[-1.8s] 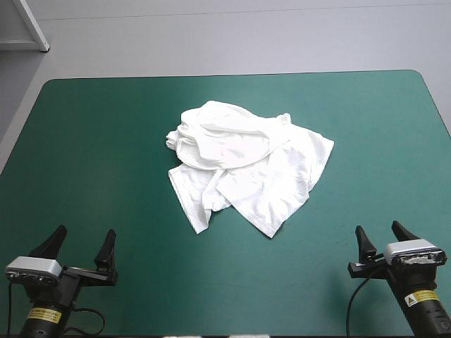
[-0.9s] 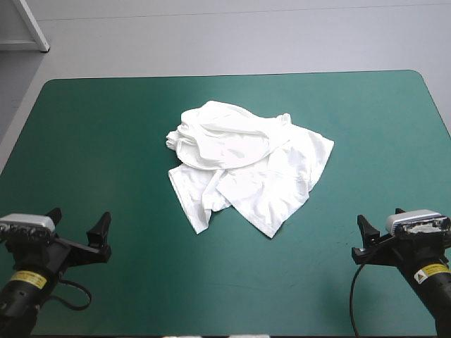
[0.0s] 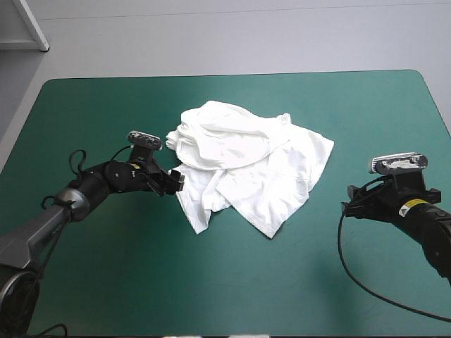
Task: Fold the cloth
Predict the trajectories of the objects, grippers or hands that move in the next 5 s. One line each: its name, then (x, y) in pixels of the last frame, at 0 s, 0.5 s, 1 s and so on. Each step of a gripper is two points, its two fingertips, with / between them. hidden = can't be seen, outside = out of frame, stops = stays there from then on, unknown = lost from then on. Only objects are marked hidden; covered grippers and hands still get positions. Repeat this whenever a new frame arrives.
white T-shirt: (247, 163) (246, 163) (245, 163) (245, 163) (246, 163) (250, 158) (234, 102) (208, 82) (191, 113) (198, 139) (202, 163)
left gripper: (164, 171)/(180, 180) (174, 168)/(178, 170) (175, 168)/(178, 169) (175, 168)/(178, 169) (176, 168)/(179, 169) (173, 148)/(177, 149) (105, 64)/(110, 65) (27, 19)/(29, 19) (12, 16)/(15, 17) (89, 48)/(94, 49) (158, 97)/(163, 99)
right gripper: (351, 187)/(389, 183) (350, 180)/(387, 176) (331, 152)/(355, 149) (322, 151)/(335, 149) (317, 149)/(321, 148) (327, 111)/(331, 110) (363, 38)/(368, 37) (411, 2)/(416, 2) (408, 0)/(413, 0) (351, 24)/(356, 23) (310, 85)/(314, 84)

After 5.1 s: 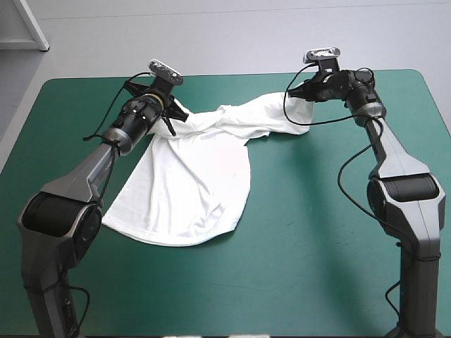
white T-shirt: (202, 166) (202, 166) (202, 166) (202, 166) (202, 166) (202, 166) (202, 166) (202, 165) (202, 165) (202, 165) (204, 145)
left gripper: (166, 104)/(171, 106) (99, 50)/(146, 59) (99, 105)/(151, 111) (88, 149)/(132, 157) (93, 199)/(128, 203) (103, 208)/(125, 209) (116, 206)/(126, 207) (123, 203)/(126, 204) (123, 202)/(127, 204) (122, 200)/(126, 202) (85, 136)/(89, 138)
right gripper: (306, 94)/(310, 94) (311, 87)/(337, 84) (330, 104)/(360, 99) (336, 129)/(367, 124) (335, 129)/(366, 124) (333, 127)/(364, 122) (328, 123)/(356, 119) (316, 123)/(339, 119) (300, 127)/(318, 122) (298, 122)/(302, 121) (314, 61)/(318, 60)

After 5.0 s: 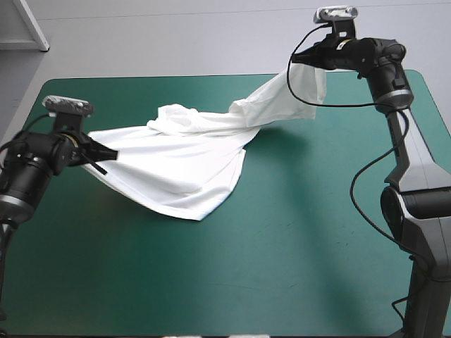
white T-shirt: (204, 145) (181, 90) (182, 123) (209, 138) (219, 147) stops
left gripper: (86, 137)/(90, 139) (0, 46)/(0, 48) outside (32, 82)/(37, 83) (111, 109)/(115, 111) (117, 105)/(132, 107) (109, 99)/(136, 102) (144, 139)/(169, 141) (178, 178)/(201, 181) (201, 202)/(219, 205) (206, 202)/(214, 204)
right gripper: (314, 62)/(318, 61) (366, 0)/(371, 0) outside (377, 20)/(382, 18) (323, 78)/(327, 77) (312, 87)/(327, 85) (316, 83)/(343, 80) (326, 84)/(353, 80) (336, 85)/(364, 80) (341, 89)/(368, 83) (340, 95)/(364, 89)

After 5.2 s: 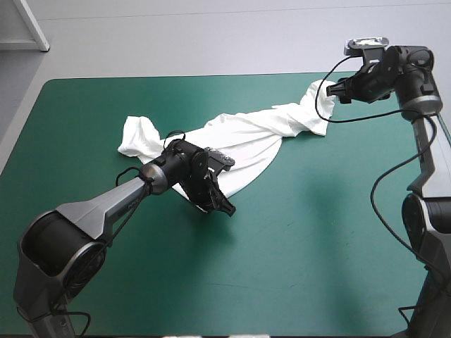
white T-shirt: (221, 147) (221, 147) (221, 147) (232, 129) (227, 88) (212, 93) (196, 98) (216, 125) (215, 143) (214, 159) (214, 160)
left gripper: (209, 202)/(212, 204) (209, 202)/(212, 204) (209, 202)/(212, 204) (177, 160)/(180, 162) (64, 48)/(70, 50) outside outside (98, 17)/(104, 19) (105, 54)/(116, 57) (112, 87)/(129, 92) (121, 92)/(150, 100)
right gripper: (339, 98)/(362, 92) (315, 124)/(332, 121) (311, 122)/(315, 121) (329, 62)/(334, 61) (362, 0)/(367, 0) outside outside (394, 0)/(400, 0) (351, 34)/(368, 33) (312, 64)/(339, 62) (320, 76)/(348, 73)

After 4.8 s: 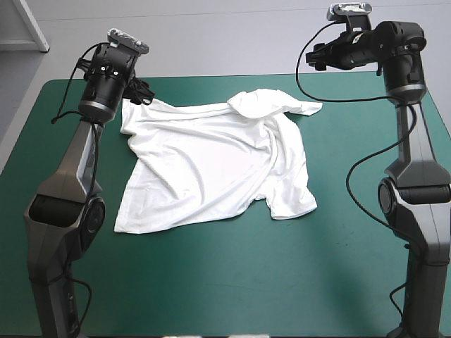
white T-shirt: (214, 160) (214, 160) (214, 160) (214, 160) (214, 160) (214, 160) (214, 156) (225, 128) (234, 93) (228, 92) (220, 117)
left gripper: (118, 83)/(147, 92) (125, 114)/(156, 122) (99, 188)/(128, 192) (113, 201)/(133, 199) (126, 206)/(135, 205) (131, 206)/(135, 208) (128, 192)/(131, 193) (104, 122)/(108, 123) (84, 67)/(89, 68) outside outside
right gripper: (314, 63)/(342, 60) (332, 109)/(360, 105) (331, 170)/(359, 166) (331, 181)/(359, 176) (310, 189)/(335, 184) (297, 196)/(310, 193) (298, 182)/(302, 181) (328, 106)/(332, 104) (383, 25)/(388, 24) (392, 11)/(398, 11) (346, 35)/(351, 34)

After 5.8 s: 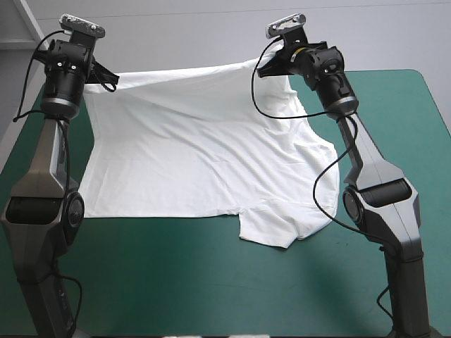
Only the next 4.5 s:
white T-shirt: (206, 154) (209, 160) (210, 163) (210, 163) (210, 163) (210, 163) (227, 166) (260, 169) (297, 167) (321, 159)
left gripper: (89, 80)/(93, 82) (82, 73)/(103, 76) (68, 64)/(102, 68) (64, 110)/(99, 115) (61, 148)/(96, 154) (58, 148)/(93, 154) (59, 144)/(94, 150) (64, 142)/(99, 148) (74, 143)/(109, 149) (80, 142)/(115, 149)
right gripper: (276, 71)/(280, 70) (287, 82)/(306, 76) (306, 113)/(331, 106) (319, 161)/(343, 154) (319, 189)/(339, 182) (320, 191)/(329, 187) (339, 188)/(343, 186) (376, 169)/(380, 168) (422, 129)/(426, 129) (436, 113)/(440, 113)

